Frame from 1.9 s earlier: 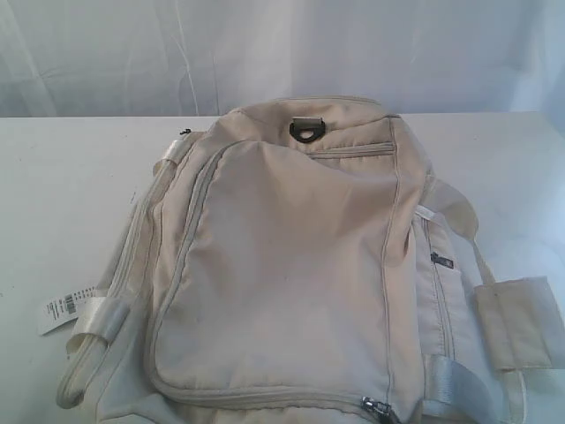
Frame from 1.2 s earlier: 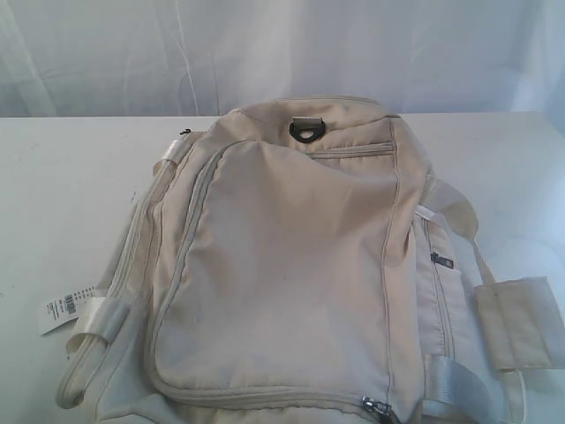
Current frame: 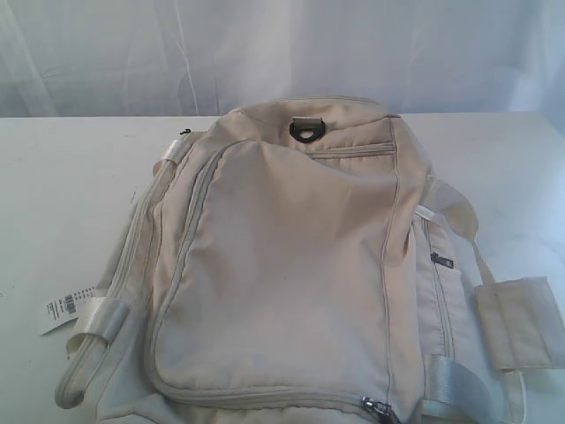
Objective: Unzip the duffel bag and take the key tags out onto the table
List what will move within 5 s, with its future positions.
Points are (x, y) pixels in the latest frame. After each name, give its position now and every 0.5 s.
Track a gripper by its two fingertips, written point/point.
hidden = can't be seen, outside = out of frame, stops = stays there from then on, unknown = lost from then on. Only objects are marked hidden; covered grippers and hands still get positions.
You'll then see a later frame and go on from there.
beige duffel bag: (287, 283) (287, 283) (287, 283) (287, 283) (287, 283) (287, 283) (287, 283) (287, 283) (287, 283) (286, 283) (268, 280)
robot's left gripper: outside outside outside outside outside outside outside outside outside outside (119, 422)/outside
robot's right gripper: outside outside outside outside outside outside outside (543, 273)/(543, 273) (531, 263)/(531, 263) (529, 252)/(529, 252) (529, 251)/(529, 251)

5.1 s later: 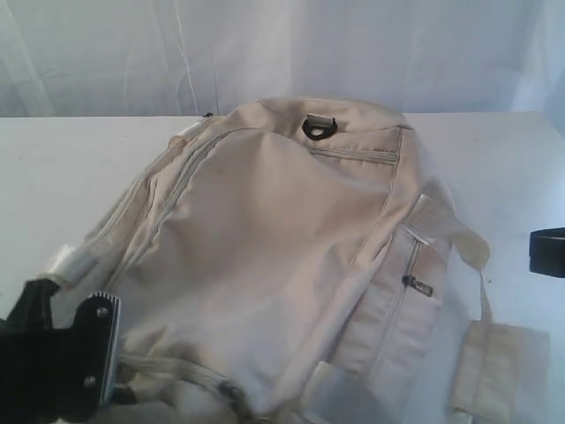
beige duffel bag: (263, 279) (221, 276) (220, 276) (219, 276) (239, 281) (268, 289) (276, 292) (279, 293) (279, 293) (277, 288) (275, 285)
robot's left gripper: (91, 397)/(91, 410) outside/(7, 282) outside outside outside/(6, 263) outside/(3, 260) outside/(6, 270) (13, 178)/(76, 194) (66, 209)/(125, 223) (102, 159)/(111, 161) (46, 111)/(94, 125)
robot's right gripper: (529, 250)/(529, 250) (527, 251)/(528, 251) (432, 150)/(483, 150) (335, 116)/(371, 112) (376, 153)/(378, 152) (459, 201)/(461, 201) (489, 232)/(499, 231) (462, 209)/(519, 203) (459, 193)/(517, 190) (458, 192)/(515, 190) (457, 184)/(514, 181)

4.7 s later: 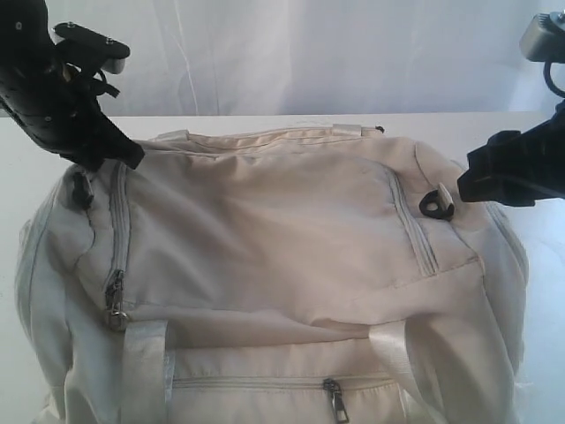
robot's left gripper: (95, 154)/(104, 157) (1, 128)/(69, 143) outside outside stops
robot's right gripper: (458, 192)/(515, 190) (436, 182)/(490, 178) (231, 221)/(266, 196) (95, 339)/(127, 299) (102, 345)/(125, 314) (105, 329)/(106, 327) (89, 306)/(91, 304) (60, 296)/(95, 264) (70, 351)/(107, 319) (24, 336)/(68, 311) (39, 341)/(80, 313)

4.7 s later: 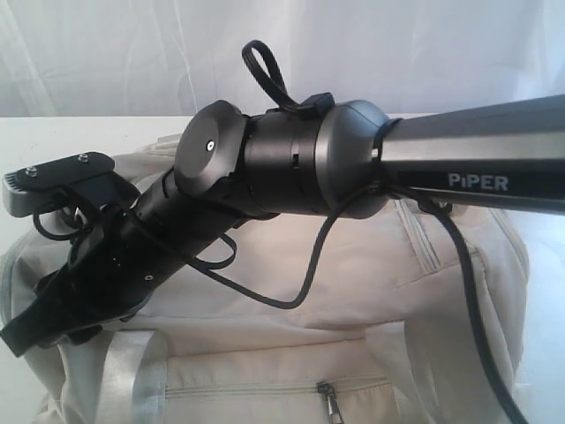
robot's left gripper: outside outside outside outside outside outside outside (23, 264)/(91, 267) (54, 281)/(65, 281) (37, 285)/(47, 286) (29, 306)/(39, 307)
robot's right gripper: (30, 338)/(72, 312) (47, 340)/(83, 315) (70, 332)/(76, 328) (62, 275)/(63, 274) (101, 230)/(103, 229) (123, 202)/(124, 201) (121, 182)/(122, 181) (138, 182)/(140, 182) (137, 182)/(138, 182) (124, 175)/(125, 175) (169, 155)/(169, 155)

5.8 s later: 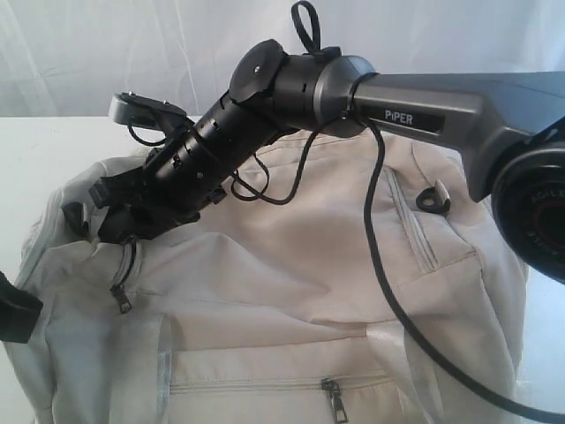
robot's left gripper: (29, 307)/(39, 308) (29, 306)/(39, 308) (30, 302)/(40, 304) (32, 297)/(42, 298) (32, 296)/(43, 297) (15, 223)/(75, 228) (95, 225)/(144, 229) (111, 228)/(145, 232) (61, 249)/(68, 251) (57, 270)/(64, 273) (58, 269)/(65, 272)
robot's right gripper: (98, 240)/(134, 236) (105, 197)/(106, 197) (110, 169)/(111, 169) (114, 170)/(115, 170) (135, 160)/(136, 160) (128, 135)/(129, 135) (121, 119)/(122, 119) (120, 124)/(121, 124) (131, 145)/(132, 145) (164, 145)/(165, 144) (218, 146)/(219, 146)

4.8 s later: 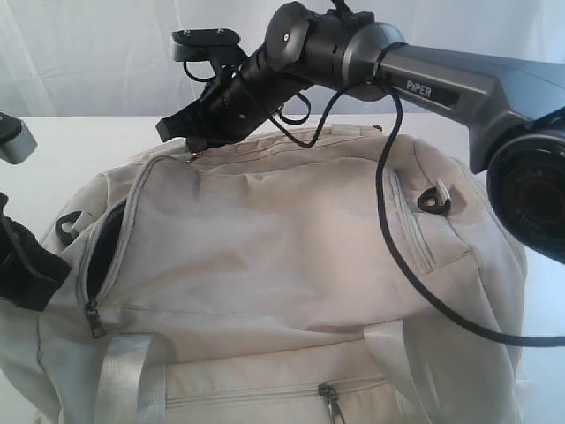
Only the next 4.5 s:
robot's left gripper: (58, 269)/(65, 272) (58, 270)/(65, 272) (57, 271)/(64, 274) (57, 273)/(64, 275) (56, 275)/(63, 277) (42, 177)/(90, 194) (205, 115)/(235, 131) (348, 123)/(375, 156) (367, 132)/(370, 136) (333, 132)/(337, 135)
robot's right gripper: (192, 147)/(193, 146) (250, 141)/(251, 141) (322, 128)/(323, 128) (399, 115)/(400, 114) (436, 131)/(437, 130) (425, 109)/(426, 109) (412, 118)/(413, 118) (406, 118)/(407, 118) (406, 118)/(407, 118) (414, 143)/(415, 143)

